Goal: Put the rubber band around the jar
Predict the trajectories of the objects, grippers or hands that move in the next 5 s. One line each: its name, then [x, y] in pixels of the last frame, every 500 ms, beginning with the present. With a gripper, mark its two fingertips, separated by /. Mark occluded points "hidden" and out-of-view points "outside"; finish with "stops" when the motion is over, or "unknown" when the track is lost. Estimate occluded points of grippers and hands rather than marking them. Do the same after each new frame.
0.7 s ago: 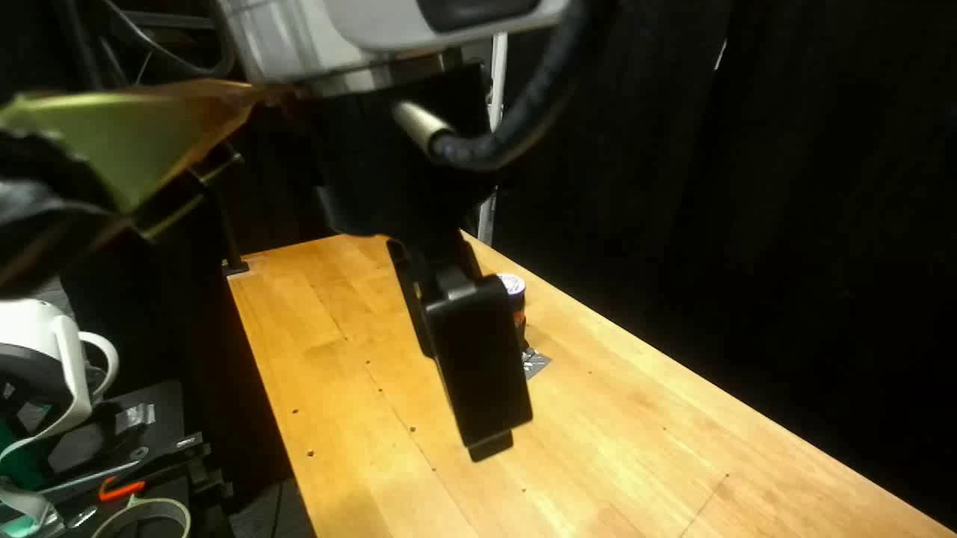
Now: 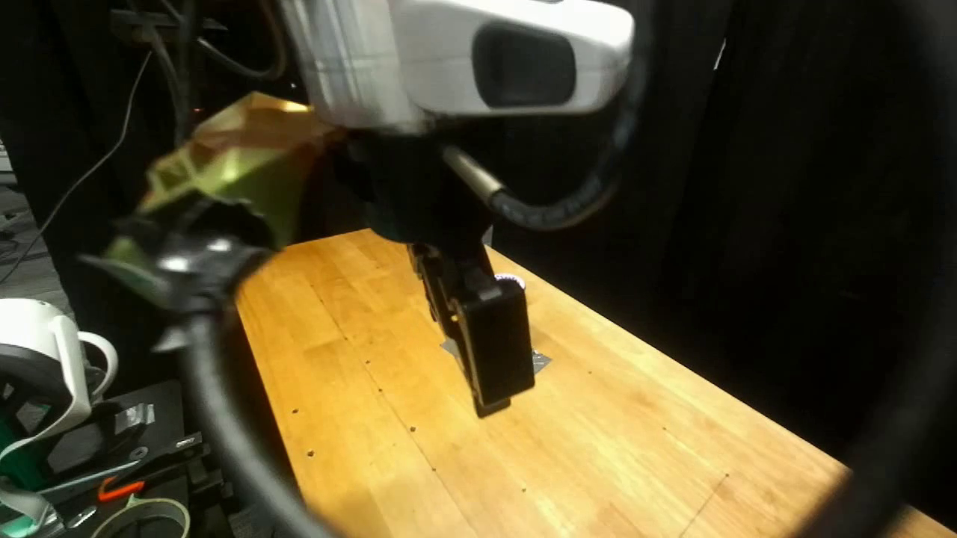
thin tan rubber band: [462, 354] [476, 305] [507, 286] [527, 279] [520, 275] [514, 282] [504, 291] [490, 295] [476, 296] [476, 300] [480, 306]
gripper: [494, 409]/[448, 323] [499, 326]/[456, 275] [521, 323]/[480, 284] [553, 304]/[511, 274] [540, 299]/[500, 271] [534, 306]/[495, 280] [523, 315]/[481, 291] [509, 319]/[466, 296] [494, 318]/[449, 296] [492, 322]/[448, 305] [480, 321]/[437, 309]

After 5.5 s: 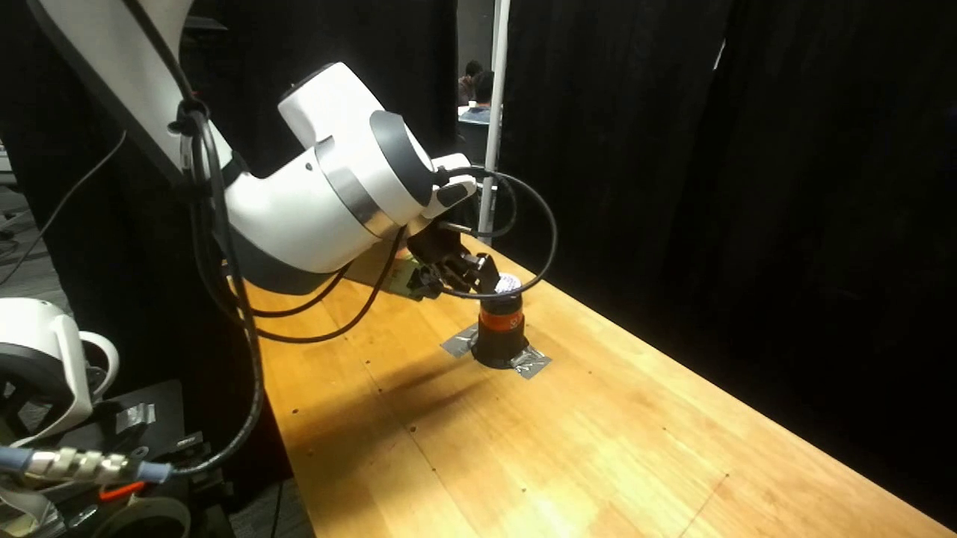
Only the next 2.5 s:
gripper: [491, 300]/[463, 293] [475, 299]/[470, 297] [468, 318]/[463, 315] [465, 308]/[462, 306] [441, 324]/[439, 322] [469, 337]/[448, 329]

